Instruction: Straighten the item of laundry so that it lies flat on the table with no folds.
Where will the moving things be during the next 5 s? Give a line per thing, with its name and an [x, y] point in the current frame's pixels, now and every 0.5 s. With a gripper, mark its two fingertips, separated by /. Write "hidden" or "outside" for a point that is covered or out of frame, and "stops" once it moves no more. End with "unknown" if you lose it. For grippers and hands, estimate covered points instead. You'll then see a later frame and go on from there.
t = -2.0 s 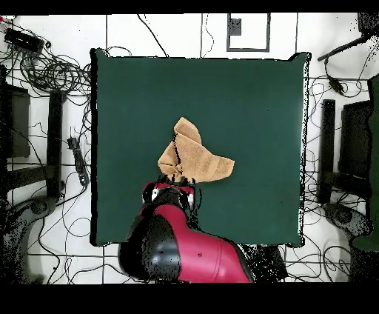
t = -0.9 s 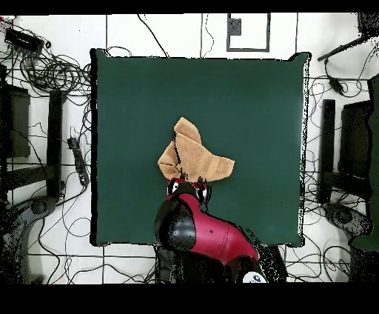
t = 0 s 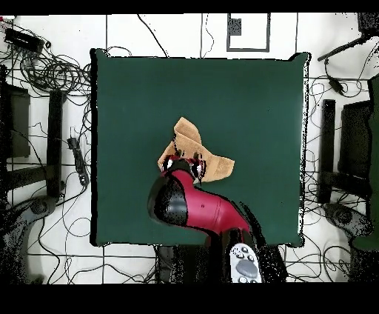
gripper: [184, 150]/[196, 153] [185, 135]/[197, 137] [183, 136]/[195, 138] [175, 141]/[187, 143] [173, 137]/[185, 138] [185, 134]/[196, 136] [189, 137]/[200, 139] [184, 131]/[195, 134] [182, 122]/[195, 125] [172, 129]/[184, 131] [174, 134]/[186, 136]

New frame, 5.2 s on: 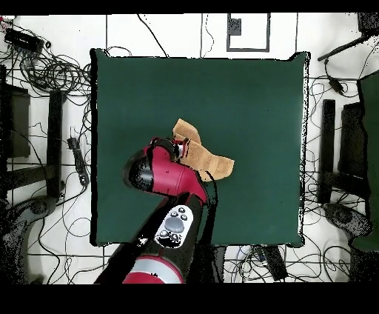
tan towel: [191, 158] [190, 158] [189, 158] [189, 158] [189, 158] [189, 159] [191, 159] [195, 159] [200, 160] [205, 161] [209, 162]
gripper: [177, 137]/[188, 140] [180, 152]/[191, 154] [178, 151]/[188, 152] [176, 143]/[188, 145] [175, 144]/[186, 145] [170, 150]/[180, 151] [173, 152]/[183, 153] [181, 150]/[192, 151] [194, 148]/[205, 150] [209, 147]/[219, 149] [239, 152]/[250, 155]

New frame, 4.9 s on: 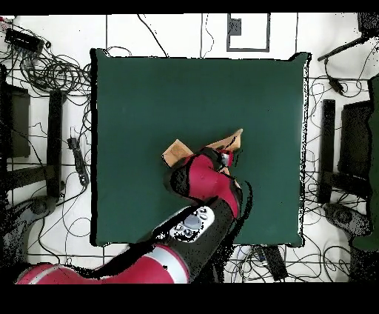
gripper: [230, 148]/[241, 151] [253, 163]/[265, 168] [236, 161]/[247, 167] [213, 158]/[224, 164] [204, 154]/[215, 160] [191, 148]/[201, 155] [181, 142]/[191, 148] [181, 138]/[191, 145] [180, 147]/[188, 154] [176, 146]/[185, 153] [179, 139]/[187, 147]

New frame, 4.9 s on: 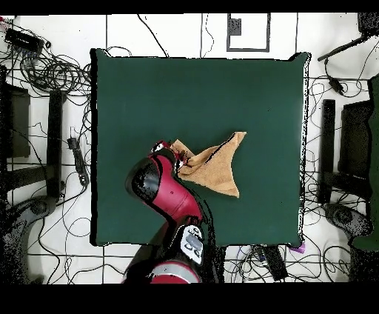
tan towel: [208, 165] [208, 165] [208, 165] [208, 165] [208, 165] [208, 165] [210, 166] [213, 167] [214, 167] [217, 166] [216, 158]
gripper: [179, 139]/[187, 147] [181, 137]/[190, 146] [175, 138]/[184, 146] [169, 147]/[178, 156] [174, 152]/[182, 161] [183, 153]/[190, 162] [191, 154]/[198, 164] [199, 165]/[199, 165] [204, 162]/[204, 162] [212, 147]/[212, 147] [217, 124]/[217, 124]

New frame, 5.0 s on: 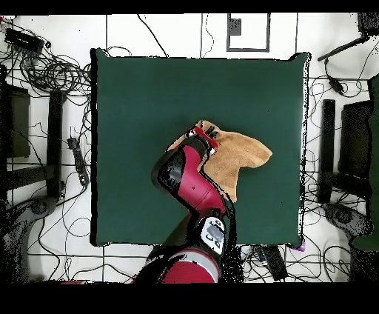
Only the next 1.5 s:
tan towel: [216, 158] [218, 142] [213, 125] [211, 122]
gripper: [217, 127]/[217, 127] [212, 100]/[212, 100] [204, 79]/[204, 79] [201, 82]/[201, 82]

